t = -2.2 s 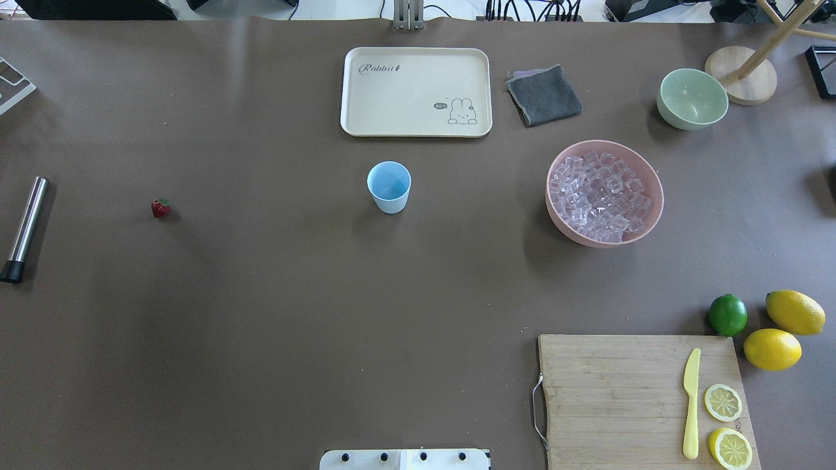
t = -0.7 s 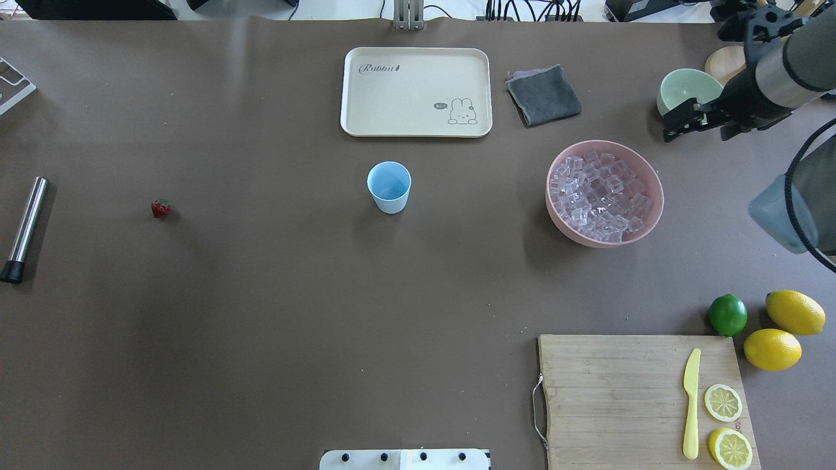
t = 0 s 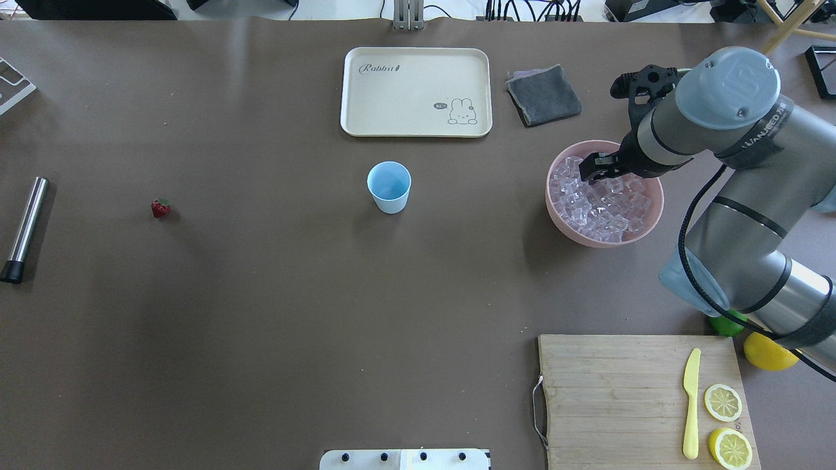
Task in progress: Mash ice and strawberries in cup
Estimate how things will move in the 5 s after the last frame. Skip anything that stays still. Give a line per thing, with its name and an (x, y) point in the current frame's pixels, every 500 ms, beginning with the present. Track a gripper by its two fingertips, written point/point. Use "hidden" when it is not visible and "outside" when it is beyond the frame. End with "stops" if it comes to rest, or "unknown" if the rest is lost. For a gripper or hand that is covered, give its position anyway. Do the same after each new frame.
clear ice cube: (580, 214) (580, 214) (580, 214) (580, 214) (580, 214) (580, 214) (580, 214) (580, 214) (579, 205) (577, 188) (575, 172)
robot's right gripper: (592, 178)/(640, 171) (573, 185)/(617, 180) (567, 194)/(607, 190) (574, 198)/(609, 194) (575, 201)/(609, 197) (572, 201)/(604, 198) (572, 205)/(598, 202) (570, 207)/(593, 205) (571, 207)/(590, 206) (570, 205)/(588, 203) (571, 175)/(590, 175)

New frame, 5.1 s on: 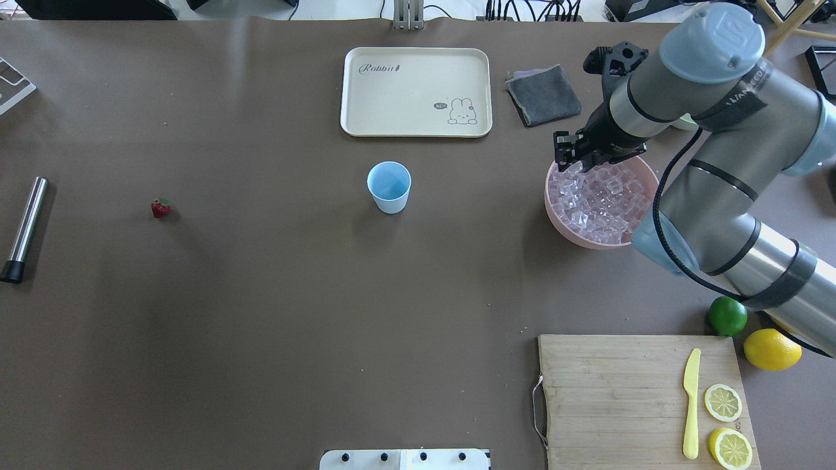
clear ice cube: (575, 168) (497, 154) (421, 142) (384, 151) (380, 177) (382, 186) (389, 191) stops
robot's right gripper: (560, 166)/(580, 166) (490, 143)/(513, 143) (403, 142)/(426, 142) (377, 147)/(398, 147) (378, 172)/(397, 171) (378, 180)/(398, 179) (365, 176)/(407, 174) (407, 140)/(454, 141) (520, 154)/(571, 157) (584, 167)/(634, 167) (594, 191)/(642, 190)

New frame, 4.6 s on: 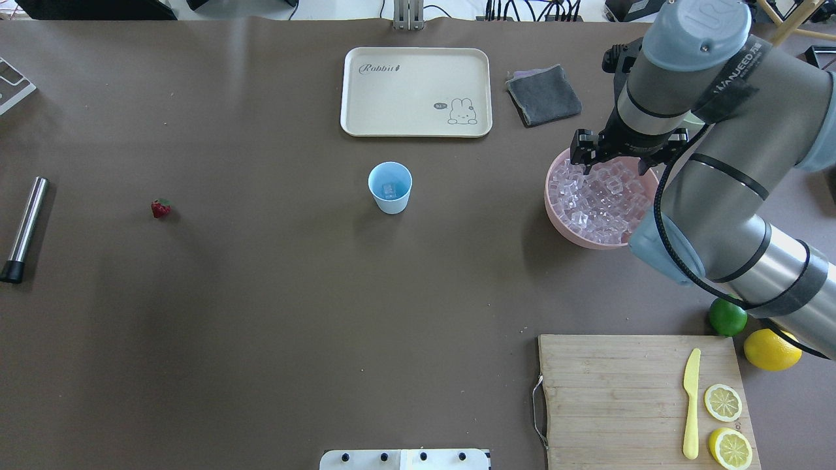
robot's right gripper: (587, 169)/(637, 169) (593, 193)/(640, 193) (578, 200)/(623, 200) (571, 201)/(615, 200) (572, 207)/(615, 205) (572, 211)/(615, 208) (570, 214)/(613, 211) (572, 214)/(610, 211) (576, 213)/(605, 211) stops

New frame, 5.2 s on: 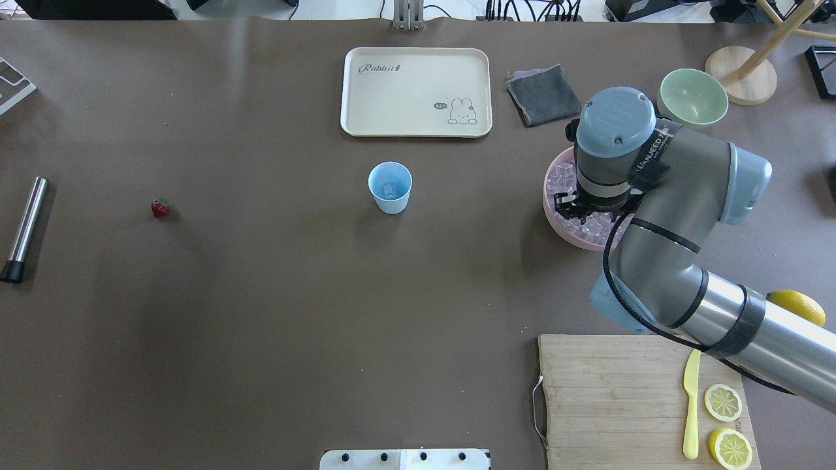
clear ice cube: (594, 225) (594, 228) (594, 229) (595, 225) (585, 209) (494, 163) (415, 155) (398, 162) (392, 176) (389, 185) (389, 191)
robot's right gripper: (583, 218)/(610, 216) (580, 225)/(608, 221) (581, 227)/(604, 224) (583, 223)/(601, 221) (570, 194)/(589, 192) (479, 156)/(497, 155) (406, 152)/(423, 153) (392, 162)/(409, 163) (389, 173)/(406, 173) (377, 179)/(405, 179) (383, 151)/(428, 152)

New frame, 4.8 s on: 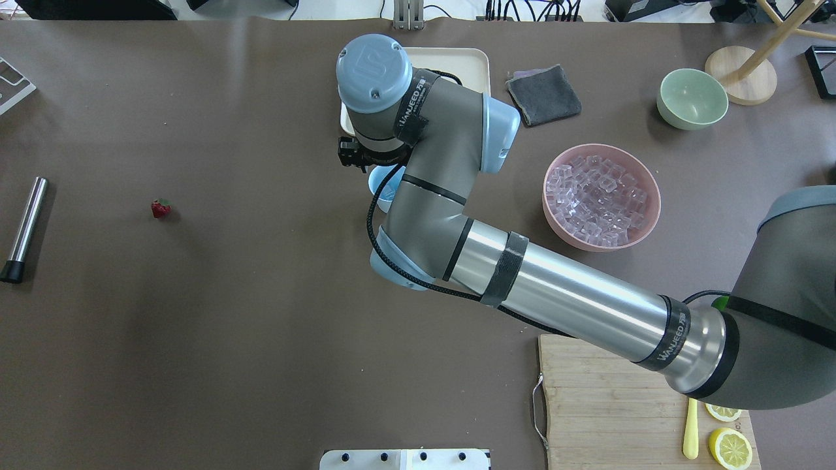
robot's right gripper: (369, 166)/(414, 167) (456, 150)/(501, 147) (537, 173)/(581, 166) (577, 182)/(616, 168) (579, 188)/(614, 169) (579, 193)/(612, 174) (590, 188)/(620, 168) (591, 189)/(619, 170) (595, 186)/(613, 174) (600, 180)/(608, 175) (601, 180)/(608, 175)

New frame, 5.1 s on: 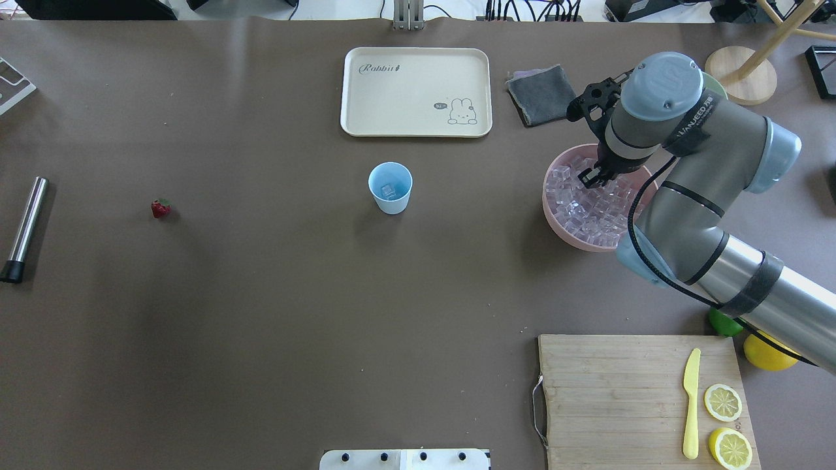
clear ice cube: (601, 192) (601, 192) (601, 192) (601, 192) (601, 192) (601, 192) (601, 196) (600, 194) (595, 186) (578, 165) (561, 144)
robot's right gripper: (601, 180)/(609, 175) (596, 181)/(614, 170) (595, 184)/(618, 170) (597, 184)/(613, 174) (601, 182)/(610, 176) (597, 185)/(614, 174) (591, 193)/(621, 174) (592, 191)/(618, 176) (596, 186)/(609, 179) (607, 176)/(618, 170) (569, 149)/(582, 144)

